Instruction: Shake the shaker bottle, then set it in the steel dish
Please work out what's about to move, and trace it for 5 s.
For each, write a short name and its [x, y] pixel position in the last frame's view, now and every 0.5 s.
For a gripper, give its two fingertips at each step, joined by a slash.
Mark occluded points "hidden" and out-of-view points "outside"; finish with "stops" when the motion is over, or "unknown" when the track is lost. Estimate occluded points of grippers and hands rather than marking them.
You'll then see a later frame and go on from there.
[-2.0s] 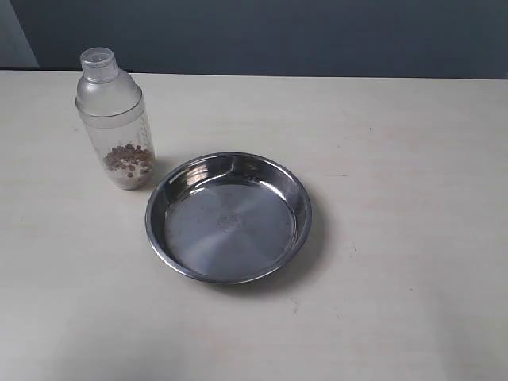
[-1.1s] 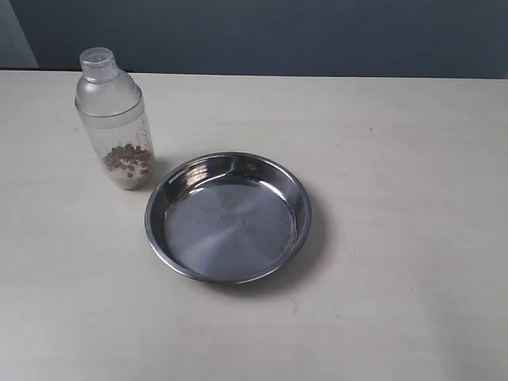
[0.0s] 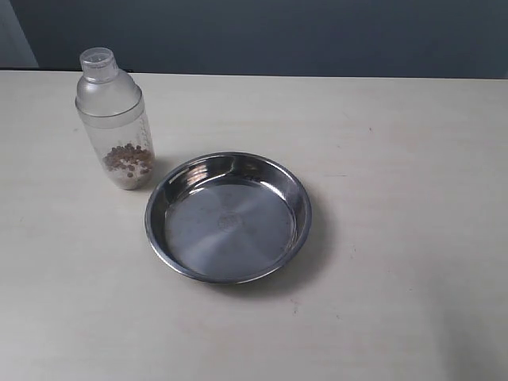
clear plastic shaker bottle: [116, 121] [116, 121] [116, 121] [116, 121] [117, 120] [118, 119] [120, 117] [120, 117] [120, 117] [109, 113] [117, 114]
robot's left gripper: outside outside [4, 7]/[35, 11] [61, 50]/[101, 58] [46, 70]/[121, 89] [72, 107]/[136, 119] [73, 106]/[137, 116] [91, 100]/[151, 109] [98, 93]/[155, 101] [97, 109]/[147, 114] [109, 110]/[156, 118]

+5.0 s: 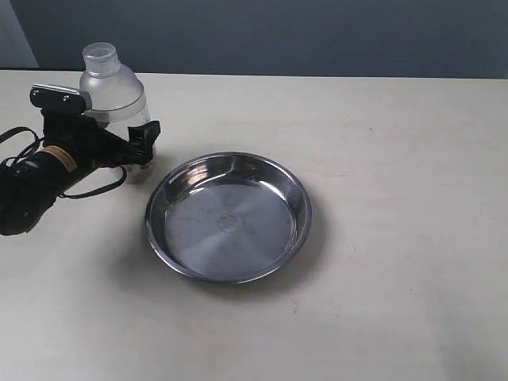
clear plastic shaker bottle: [117, 114] [95, 36] [202, 56] [217, 57] [223, 81] [243, 114] [209, 111] [197, 28] [213, 17] [216, 97] [215, 43]
robot's left gripper: [109, 110]/[156, 118] [78, 12]/[139, 17] [195, 10]/[268, 44] [215, 47]/[284, 71] [223, 86]/[287, 107] [208, 71]/[274, 89] [200, 114]/[259, 130] [191, 11]/[260, 18] [214, 26]/[281, 34] [218, 105]/[276, 120] [214, 70]/[277, 86]

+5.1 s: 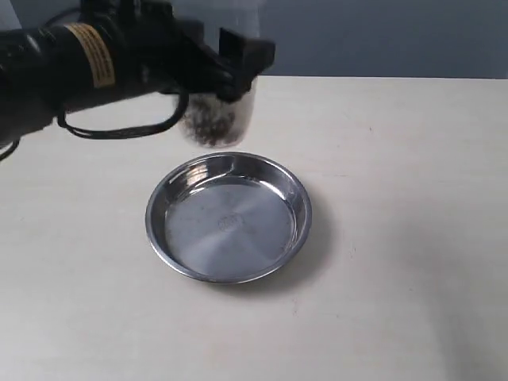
clear plastic shaker bottle: [215, 33] [233, 123] [227, 130] [228, 81] [223, 57] [217, 34] [216, 57] [217, 97] [217, 129] [217, 86] [223, 124]
robot's left gripper: [220, 34]/[286, 48] [235, 106]/[295, 120] [231, 82]/[293, 96] [224, 102]/[284, 124] [226, 34]/[295, 51] [211, 104]/[272, 125] [212, 64]/[277, 78] [214, 63]/[280, 79] [214, 81]/[278, 104] [212, 56]/[278, 74] [208, 136]/[265, 159]

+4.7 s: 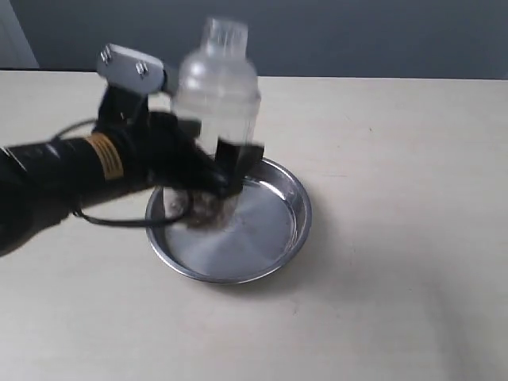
clear plastic shaker bottle: [214, 125] [230, 122] [187, 117] [175, 69] [201, 81] [213, 46] [221, 66] [210, 8] [210, 56] [218, 105] [214, 153]
robot's left gripper: [207, 121]/[266, 140] [143, 47]/[210, 57] [193, 114]/[253, 132] outside [196, 4]/[262, 16] [217, 125]/[271, 147] [217, 47]/[280, 66] outside/[275, 13] [204, 59]/[267, 73] [213, 97]/[271, 113] [208, 141]/[261, 160]

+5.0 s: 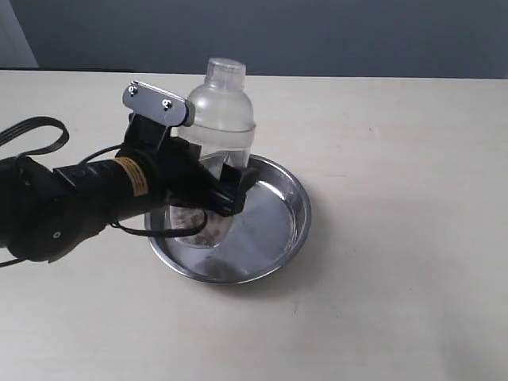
clear plastic shaker bottle: [214, 153] [229, 148] [239, 147] [230, 155] stops
robot's left gripper: [208, 141]/[261, 160] [226, 116]/[279, 135] [233, 138]/[282, 158] [218, 144]/[267, 160] [218, 143]/[267, 161] [218, 147]/[276, 170] [220, 124]/[280, 147] [214, 80]/[282, 106] [201, 40]/[276, 67] [148, 4]/[159, 7] outside

